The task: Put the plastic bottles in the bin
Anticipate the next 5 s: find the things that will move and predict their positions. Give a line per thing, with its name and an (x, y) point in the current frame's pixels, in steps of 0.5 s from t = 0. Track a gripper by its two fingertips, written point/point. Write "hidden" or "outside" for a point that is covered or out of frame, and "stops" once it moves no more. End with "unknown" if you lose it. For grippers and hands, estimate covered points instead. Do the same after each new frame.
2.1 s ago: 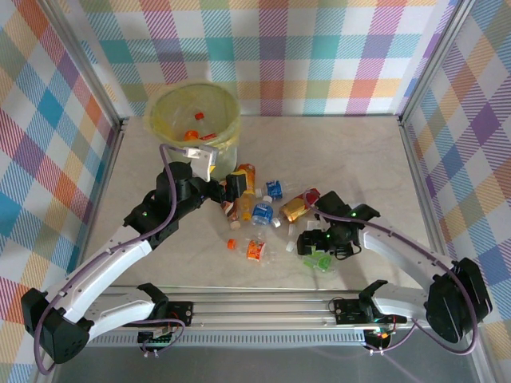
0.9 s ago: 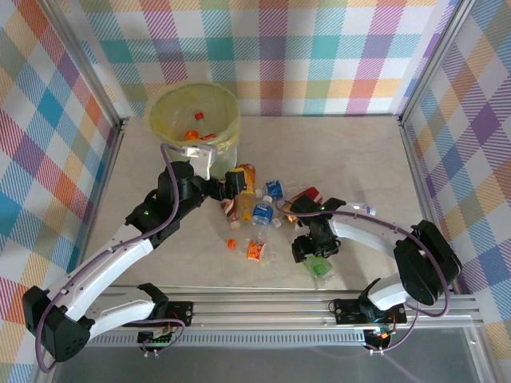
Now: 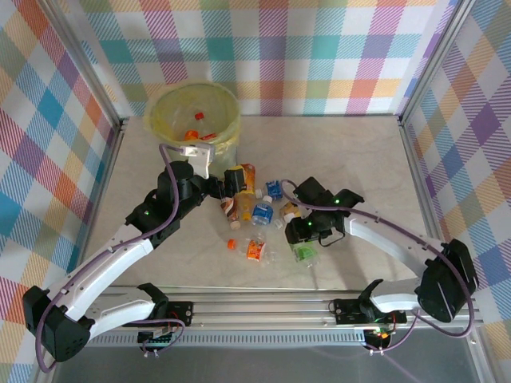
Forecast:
clear bottle with green label: (302, 246) (294, 207) (282, 176) (267, 162) (257, 159) (248, 154) (212, 107) (203, 108) (194, 108) hidden hidden
robot's left gripper: (211, 161)/(240, 168) (213, 160)/(241, 166) (237, 165)/(259, 177) (253, 172)/(270, 186) (257, 171)/(268, 177) (248, 168)/(260, 174) (208, 123)/(224, 126) (185, 113)/(200, 114) (183, 122)/(200, 123) (180, 124)/(205, 126) (175, 119)/(202, 120)
robot's right gripper: (291, 238)/(305, 235) (284, 191)/(297, 189) (281, 164)/(293, 163) (264, 156)/(274, 155) (258, 153)/(267, 153) (255, 153)/(274, 154) (281, 151)/(304, 152) (285, 158)/(310, 162) (279, 165)/(305, 169) (279, 167)/(306, 171) (280, 169)/(306, 174)

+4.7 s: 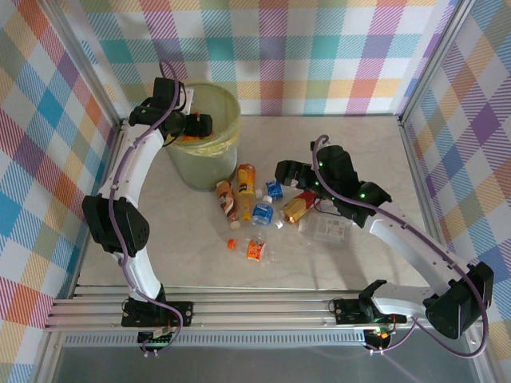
clear bottle with orange cap and label: (251, 250) (251, 250) (251, 250) (251, 250) (251, 250) (251, 250) (250, 250) (246, 244) (245, 209) (258, 173) (261, 164)
robot's left gripper: (180, 124)/(205, 126) (169, 116)/(198, 115) (156, 139)/(186, 133) (139, 147)/(169, 137) (138, 148)/(168, 137) (137, 149)/(167, 137) (137, 149)/(167, 137) (137, 149)/(167, 137) (145, 149)/(174, 139) (193, 146)/(216, 144) (249, 160)/(266, 169)
robot's right gripper: (280, 168)/(306, 173) (278, 172)/(306, 177) (254, 234)/(279, 219) (253, 255)/(273, 234) (258, 265)/(275, 245) (257, 269)/(272, 251) (260, 269)/(271, 254) (256, 266)/(267, 252) (247, 227)/(261, 214) (253, 192)/(269, 183) (251, 183)/(267, 174)

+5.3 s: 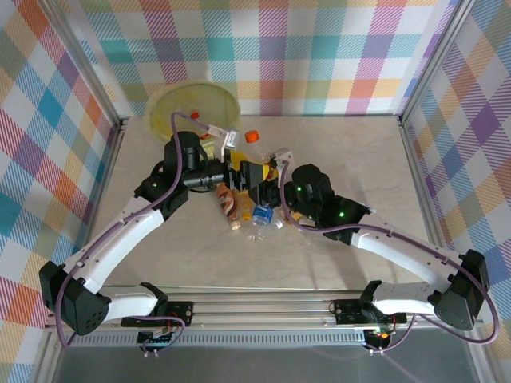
clear bottle with orange cap and label: (260, 162) (258, 162) (248, 155) (221, 130) (194, 109) (185, 113) (190, 128) (193, 135) stops
robot's left gripper: (253, 159)/(268, 169) (258, 158)/(267, 163) (252, 154)/(261, 158) (214, 118)/(227, 120) (188, 100)/(202, 101) (176, 110)/(192, 110) (171, 116)/(196, 118) (170, 112)/(199, 112) (160, 113)/(192, 109) (162, 160)/(190, 152) (194, 202)/(220, 194)
robot's right gripper: (249, 182)/(265, 173) (246, 184)/(262, 175) (243, 184)/(269, 172) (250, 180)/(277, 169) (251, 179)/(279, 169) (251, 180)/(279, 170) (251, 181)/(279, 171) (251, 181)/(279, 171) (252, 180)/(280, 170) (256, 179)/(286, 171) (260, 176)/(290, 171)

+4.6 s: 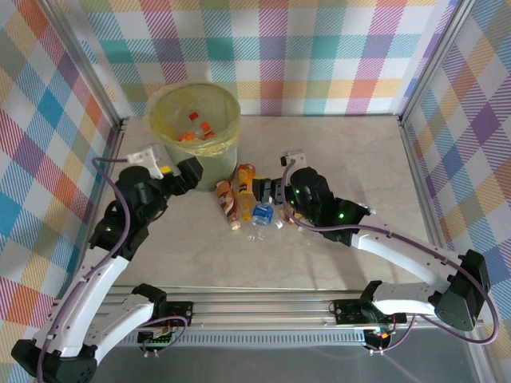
brown coffee bottle: (228, 204) (228, 204) (228, 204) (224, 206) (219, 207) (211, 208) (184, 204) (147, 184) (154, 139) (172, 88) (181, 101)
robot's left gripper: (170, 167)/(196, 159) (195, 207)/(220, 198) (204, 214)/(229, 205) (210, 210)/(232, 200) (208, 211)/(226, 201) (206, 211)/(218, 204) (180, 205)/(191, 196) (133, 192)/(145, 182) (147, 127)/(164, 125) (163, 82)/(180, 85) (173, 94)/(188, 99)

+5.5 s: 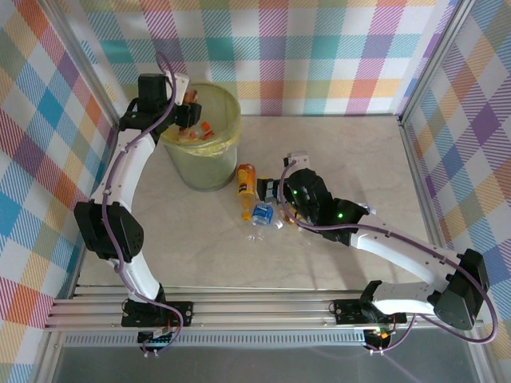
robot's left gripper: (175, 102)/(195, 108) (176, 102)/(200, 109) (160, 93)/(191, 95) (160, 117)/(190, 113) (199, 156)/(228, 156) (209, 189)/(237, 186) (221, 200)/(246, 196) (227, 199)/(252, 196) (228, 198)/(252, 194) (225, 199)/(247, 194) (228, 200)/(247, 196)
robot's right gripper: (263, 179)/(293, 174) (263, 179)/(293, 174) (263, 179)/(293, 174) (263, 182)/(293, 177) (277, 179)/(308, 180) (295, 181)/(325, 186) stops

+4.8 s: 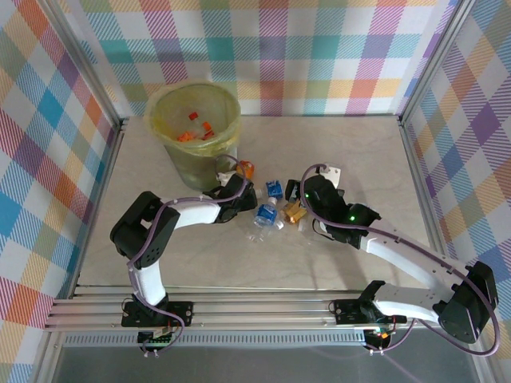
orange juice bottle: (240, 185) (239, 183) (241, 177) (254, 154) (234, 116) (203, 97) (190, 101) (190, 113) (192, 119) stops
robot's left gripper: (226, 201)/(248, 196) (230, 199)/(245, 196) (231, 193)/(246, 191) (242, 175)/(258, 178) (220, 138)/(238, 144) (173, 106)/(191, 112) (165, 107)/(181, 114) (166, 112)/(186, 122) (164, 108)/(188, 119) (163, 103)/(190, 109) (191, 125)/(222, 132)
robot's right gripper: (295, 183)/(325, 189) (295, 183)/(325, 189) (295, 183)/(325, 189) (303, 177)/(333, 185) (307, 182)/(337, 190) (306, 182)/(336, 190) (304, 183)/(334, 190) stops

